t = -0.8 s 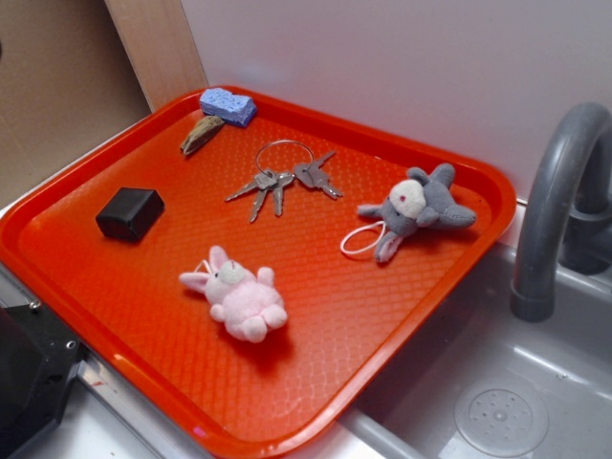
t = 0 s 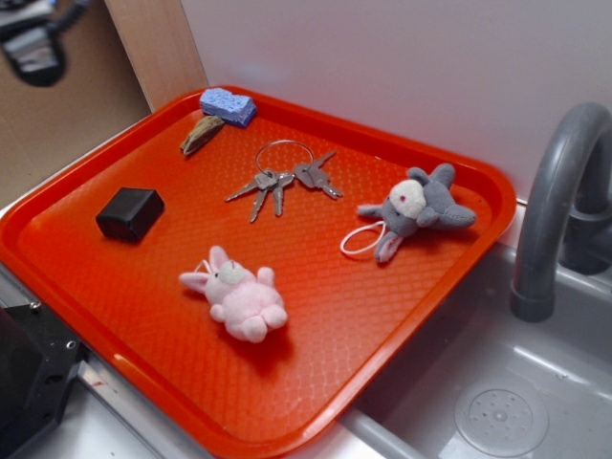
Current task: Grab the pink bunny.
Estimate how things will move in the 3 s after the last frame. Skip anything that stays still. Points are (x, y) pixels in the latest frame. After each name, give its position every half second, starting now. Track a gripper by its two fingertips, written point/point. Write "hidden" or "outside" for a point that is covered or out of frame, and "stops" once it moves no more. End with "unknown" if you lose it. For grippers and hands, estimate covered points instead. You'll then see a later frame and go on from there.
pink plush bunny: (240, 296) (240, 296) (240, 296) (240, 299) (240, 295) (206, 243) (172, 196)
black robot gripper: (42, 82)/(103, 0) (144, 170)/(201, 95) (178, 262)/(251, 189) (201, 323)/(278, 252) (219, 338)/(277, 277) (200, 283)/(235, 230) (172, 237)/(201, 182)

